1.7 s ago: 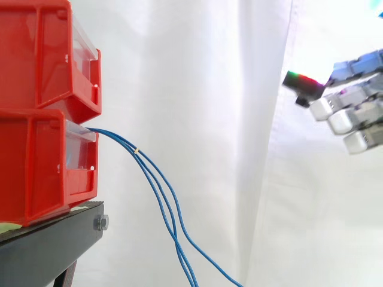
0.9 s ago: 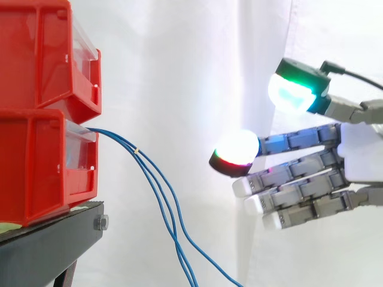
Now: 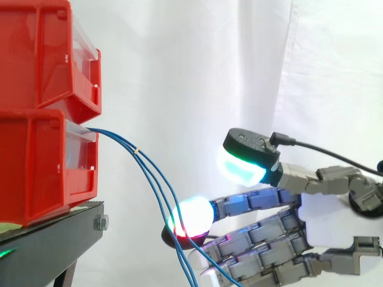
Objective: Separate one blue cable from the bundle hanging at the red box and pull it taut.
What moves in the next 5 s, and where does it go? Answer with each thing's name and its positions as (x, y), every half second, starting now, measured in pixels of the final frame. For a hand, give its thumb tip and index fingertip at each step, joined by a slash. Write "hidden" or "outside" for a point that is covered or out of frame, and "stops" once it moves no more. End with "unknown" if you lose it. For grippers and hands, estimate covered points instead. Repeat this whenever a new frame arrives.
blue cable: (163, 193) (163, 193) (163, 193) (163, 193) (163, 193) (163, 193) (164, 193) (167, 194) (180, 196) (192, 201) (200, 203)
blue cable with yellow tag: (175, 196) (175, 196) (175, 196) (175, 196) (175, 196) (175, 196) (175, 196) (176, 197) (184, 200) (198, 201) (208, 193)
blue cable: (158, 197) (158, 197) (158, 197) (158, 197) (158, 197) (158, 197) (162, 198) (169, 199) (184, 203) (202, 206) (218, 201)
five-fingered robot hand: (229, 166)/(186, 216) (217, 169)/(169, 223) (206, 173)/(152, 229) (196, 173)/(138, 231) (195, 166)/(136, 227) (200, 192)/(149, 257) (201, 172)/(148, 238) (196, 152)/(146, 214) (199, 155)/(160, 208) (202, 166)/(177, 205) (199, 171)/(191, 198)

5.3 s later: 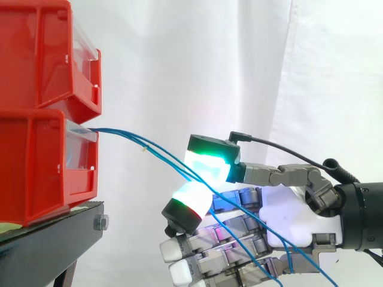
blue cable: (202, 200) (206, 187) (217, 159) (222, 138) (222, 135) (220, 129) (218, 130) (218, 132) (218, 138) (216, 149) (215, 152)
blue cable with yellow tag: (208, 188) (211, 180) (226, 169) (229, 156) (200, 180) (192, 192) (194, 193) (192, 193) (191, 193) stops
blue cable: (223, 197) (228, 187) (243, 159) (239, 136) (198, 181) (184, 199) (186, 200) (185, 200) (183, 200) stops
five-fingered robot hand: (196, 169)/(195, 194) (197, 154)/(194, 180) (216, 130)/(210, 156) (219, 103)/(216, 131) (228, 119)/(217, 130) (221, 100)/(215, 126) (220, 95)/(214, 128) (221, 95)/(211, 134) (221, 101)/(210, 142) (220, 113)/(210, 154) (219, 119)/(208, 160)

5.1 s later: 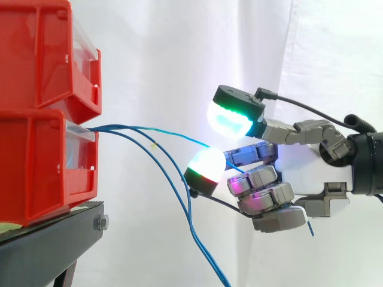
blue cable: (215, 152) (208, 166) (205, 169) (206, 159) (208, 150) (201, 156) (196, 167) (193, 158) (199, 161) (205, 167) (202, 169)
five-fingered robot hand: (219, 120)/(208, 161) (215, 142)/(204, 182) (214, 148)/(202, 188) (217, 136)/(205, 176) (220, 124)/(208, 165) (211, 137)/(198, 177) (206, 153)/(192, 194) (200, 138)/(186, 183) (205, 135)/(192, 183) (212, 139)/(201, 190) (215, 147)/(205, 193)

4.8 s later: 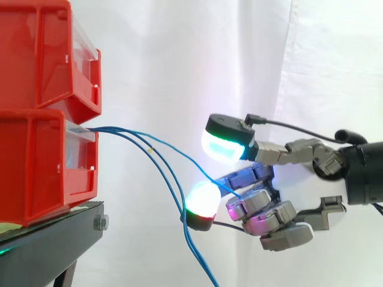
blue cable: (201, 169) (203, 168) (200, 159) (203, 152) (212, 148) (210, 140) (206, 130) (208, 141) (211, 152) (213, 161) (214, 166)
blue cable with yellow tag: (182, 193) (183, 193) (184, 193) (184, 193) (183, 193) (179, 193) (170, 191) (168, 191) (165, 191) (163, 191) (161, 191)
blue cable: (177, 201) (177, 201) (178, 201) (178, 201) (178, 201) (174, 200) (165, 199) (163, 199) (160, 199) (158, 199) (156, 199)
five-fingered robot hand: (213, 147)/(202, 196) (218, 146)/(208, 190) (217, 140)/(207, 183) (224, 134)/(218, 174) (237, 136)/(235, 166) (234, 139)/(235, 159) (232, 133)/(232, 152) (238, 146)/(237, 167) (243, 160)/(243, 181) (248, 172)/(248, 193) (250, 176)/(250, 197)

